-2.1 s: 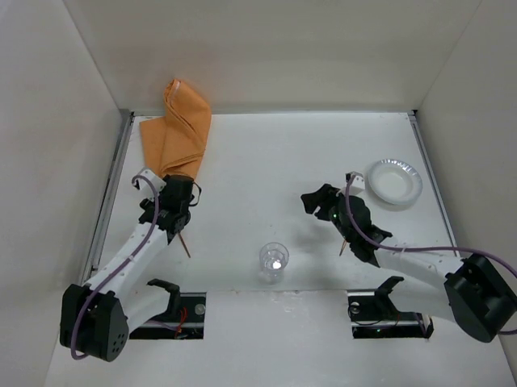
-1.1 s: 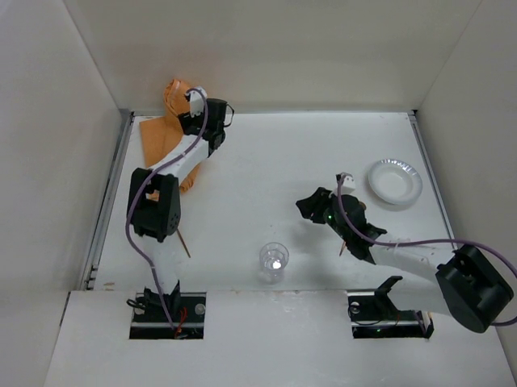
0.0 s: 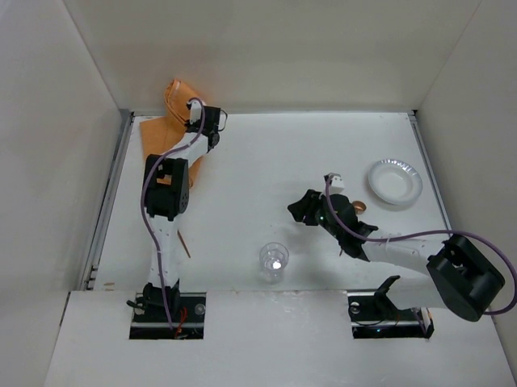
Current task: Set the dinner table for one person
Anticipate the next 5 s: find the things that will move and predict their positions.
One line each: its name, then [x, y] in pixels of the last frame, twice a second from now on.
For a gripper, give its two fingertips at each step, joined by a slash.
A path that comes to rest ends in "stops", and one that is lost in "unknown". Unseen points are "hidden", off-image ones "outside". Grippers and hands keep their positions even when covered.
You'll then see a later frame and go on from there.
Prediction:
orange cloth placemat: [175, 137] [200, 145] [237, 154] [252, 160] [258, 162] [258, 162] [258, 163] [259, 165] [264, 178] [266, 185] [267, 186]
robot's left gripper: [193, 144]/[196, 143] [233, 137]/[236, 137] [294, 156]/[298, 156] [316, 165]/[330, 165] [234, 180]/[247, 176] [197, 205]/[211, 197] [192, 209]/[203, 201] [198, 205]/[201, 203] [201, 218]/[204, 216] [193, 229]/[201, 223] [207, 206]/[212, 204]
robot's right gripper: [289, 206]/[298, 207] [292, 202]/[301, 204] [306, 193]/[315, 195] [319, 189]/[328, 193] [320, 197]/[326, 200] [315, 191]/[324, 198] [316, 193]/[320, 197] [317, 196]/[318, 197] [324, 212]/[325, 213] [327, 217]/[335, 223] [334, 201]/[336, 202]

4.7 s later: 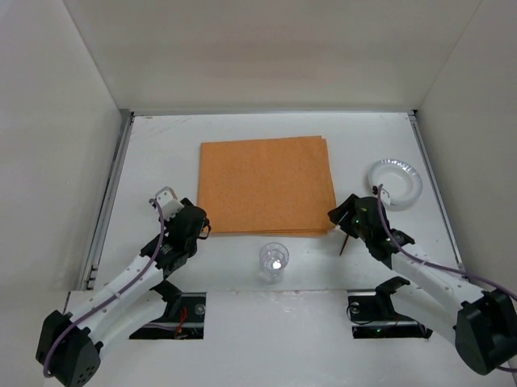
white plate: [395, 182] [395, 182] [395, 182] [395, 182] [395, 182] [394, 179] [397, 167] [316, 165] [267, 176] [264, 179] [264, 181]
robot's left gripper: [188, 219]/[199, 212] [225, 200]/[228, 198] [229, 194]/[237, 192] [225, 195]/[237, 190] [227, 196]/[238, 192] [227, 196]/[238, 192] [227, 196]/[238, 192] [221, 195]/[232, 190] [217, 193]/[227, 188] stops
robot's right gripper: [329, 213]/[340, 220] [349, 186]/[349, 186] [398, 183]/[402, 193] [405, 198]/[407, 210] [406, 194]/[406, 203] [403, 193]/[402, 194] [405, 181]/[405, 182] [328, 165]/[329, 166] [283, 180]/[284, 180] [279, 182]/[281, 184] [283, 187]/[291, 194]

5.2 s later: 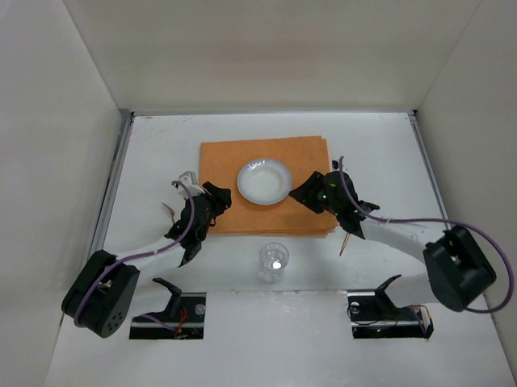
clear drinking glass: [274, 260] [274, 260] [273, 258] [273, 250] [291, 158] [303, 147] stops
copper spoon: [352, 226] [352, 226] [352, 226] [352, 226] [352, 226] [352, 226] [352, 226] [352, 226] [352, 226] [352, 226] [347, 216]
robot's right gripper: [289, 194]/[297, 198] [278, 237]/[287, 231] [282, 249]/[289, 244] [283, 241]/[283, 241] [304, 154]/[304, 154] [321, 143]/[321, 143] [317, 144]/[321, 144] [324, 145]/[335, 148] [353, 211]/[358, 214] [351, 223]/[354, 224] [351, 214]/[351, 214]

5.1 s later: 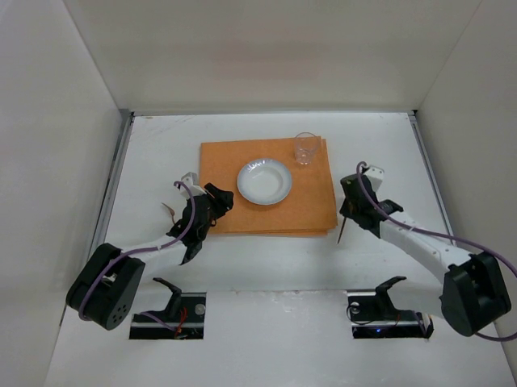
copper spoon: [346, 214] [322, 200] [308, 200] stops
copper fork: [177, 229] [177, 229] [177, 229] [177, 229] [177, 229] [177, 229] [177, 229] [177, 229] [181, 222] [200, 197] [223, 190]
robot's left gripper: [221, 198]/[231, 192] [221, 198]/[231, 192] [221, 198]/[231, 192] [221, 198]/[231, 192] [215, 198]/[225, 193] [187, 203]/[199, 195] [173, 228]/[178, 224] [175, 235]/[180, 232] [176, 234]/[179, 232] [201, 193]/[204, 192] [222, 188]/[226, 188]
robot's right gripper: [348, 207]/[348, 207] [312, 190]/[312, 190] [309, 194]/[309, 194] [307, 193]/[311, 194] [313, 181]/[321, 183] [321, 189]/[326, 191] [315, 187]/[324, 190] stops

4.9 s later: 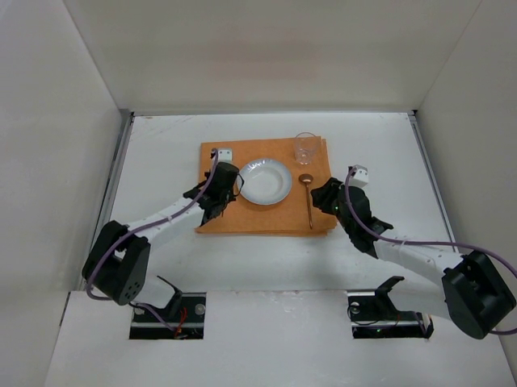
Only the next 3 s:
robot's left gripper: [222, 189]/[226, 189] [220, 197]/[224, 198] [219, 201]/[222, 202] [218, 200]/[222, 200] [210, 189]/[226, 189] [172, 198]/[177, 195] [157, 219]/[170, 206]
robot's right gripper: [313, 190]/[321, 193] [313, 190]/[322, 193] [313, 191]/[322, 193] [313, 191]/[322, 194] [314, 192]/[321, 194] [327, 190]/[330, 191] [328, 188]/[337, 193]

